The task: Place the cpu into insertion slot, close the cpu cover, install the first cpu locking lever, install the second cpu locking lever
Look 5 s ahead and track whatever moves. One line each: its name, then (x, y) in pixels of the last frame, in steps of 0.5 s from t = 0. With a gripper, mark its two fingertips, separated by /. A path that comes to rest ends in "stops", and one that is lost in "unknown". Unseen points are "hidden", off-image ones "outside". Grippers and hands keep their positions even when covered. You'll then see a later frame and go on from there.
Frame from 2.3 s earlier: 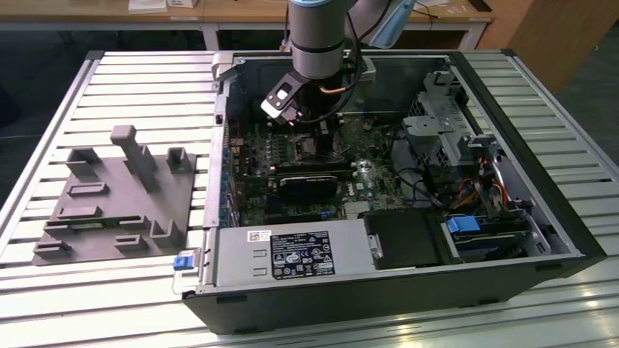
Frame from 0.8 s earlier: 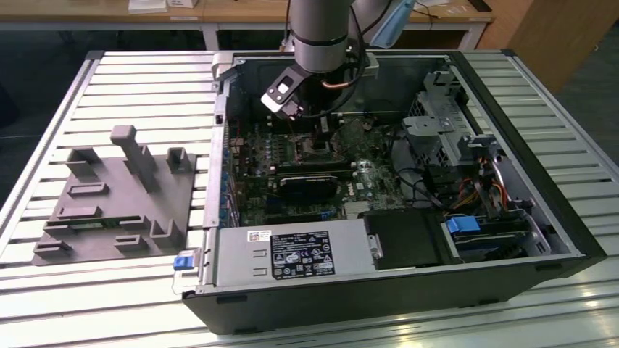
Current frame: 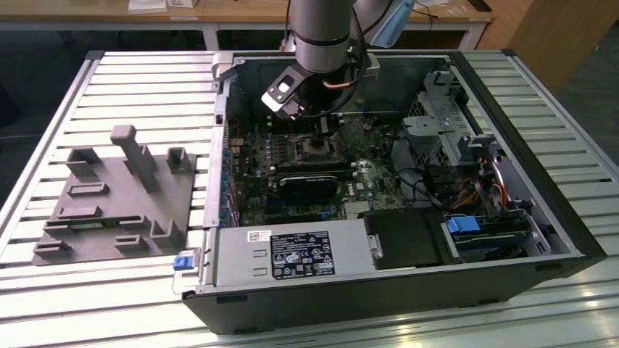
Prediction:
gripper: (318, 156)/(318, 156) (318, 156)/(318, 156) (318, 156)/(318, 156) (318, 155)/(318, 155) (318, 154)/(318, 154) (318, 152)/(318, 152) (319, 148)/(319, 148) (319, 142)/(319, 142) (320, 136)/(320, 135) stops

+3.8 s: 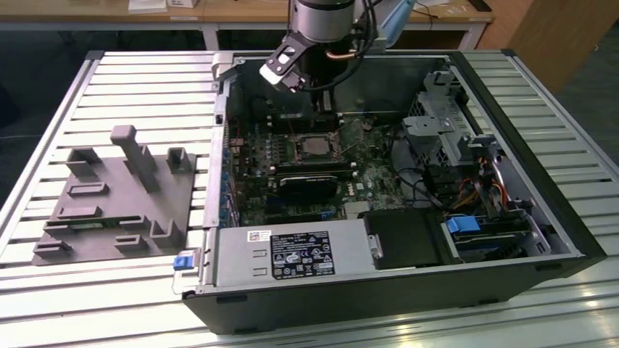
gripper: (319, 138)/(319, 138) (320, 133)/(320, 132) (320, 134)/(320, 134) (321, 138)/(321, 137) (326, 136)/(326, 135) (332, 136)/(332, 135) (338, 135)/(338, 135) (340, 136)/(340, 136) (344, 135)/(344, 135) (347, 135)/(347, 135) (350, 135)/(350, 135)

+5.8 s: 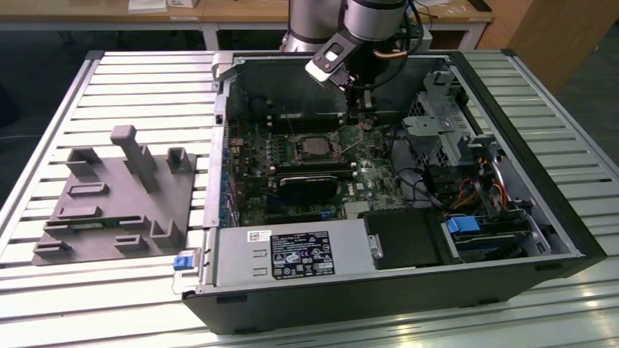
gripper: (353, 135)/(353, 135) (357, 135)/(357, 134) (360, 135)/(360, 134) (363, 135)/(363, 134) (365, 135)/(365, 134) (366, 135)/(366, 134) (368, 135)/(368, 135) (369, 135)/(369, 135) stops

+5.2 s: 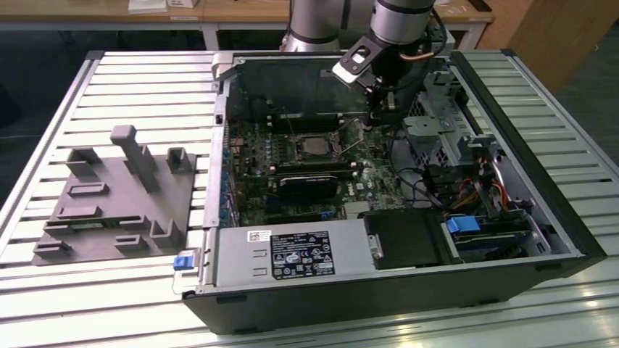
gripper: (374, 135)/(374, 135) (374, 136)/(374, 136) (374, 138)/(374, 137) (373, 138)/(373, 138) (369, 139)/(369, 139) (366, 139)/(366, 139) (363, 139)/(363, 139) (361, 139)/(361, 139) stops

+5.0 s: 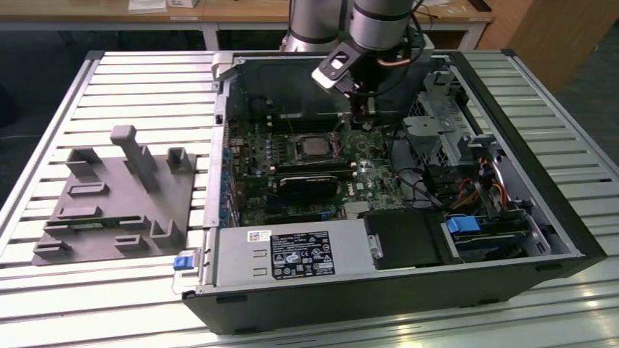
metal cpu socket cover: (340, 132) (340, 132) (339, 131) (339, 131) (338, 131) (336, 131) (335, 131) (334, 131) (332, 132) (328, 133) (324, 134)
gripper: (357, 139)/(357, 139) (356, 140)/(356, 139) (355, 140)/(354, 139) (353, 140)/(353, 139) (352, 140)/(352, 139) (351, 140)/(351, 140) (350, 140)/(350, 140) (347, 141)/(347, 140) (342, 142)/(342, 142) (336, 143)/(336, 143) (328, 146)/(328, 146)

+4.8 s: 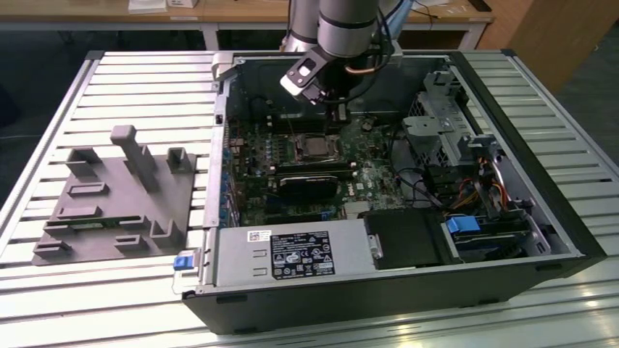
metal cpu socket cover: (325, 133) (322, 136) (320, 138) (319, 140) (318, 142) (316, 144) stops
gripper: (331, 145)/(331, 145) (324, 147)/(324, 147) (319, 150)/(319, 150) (314, 152)/(314, 152) (309, 154)/(309, 154) (308, 156)/(308, 156) (308, 159)/(308, 159) (308, 159)/(308, 159) (308, 156)/(308, 155) (311, 155)/(311, 155) (315, 155)/(315, 155)

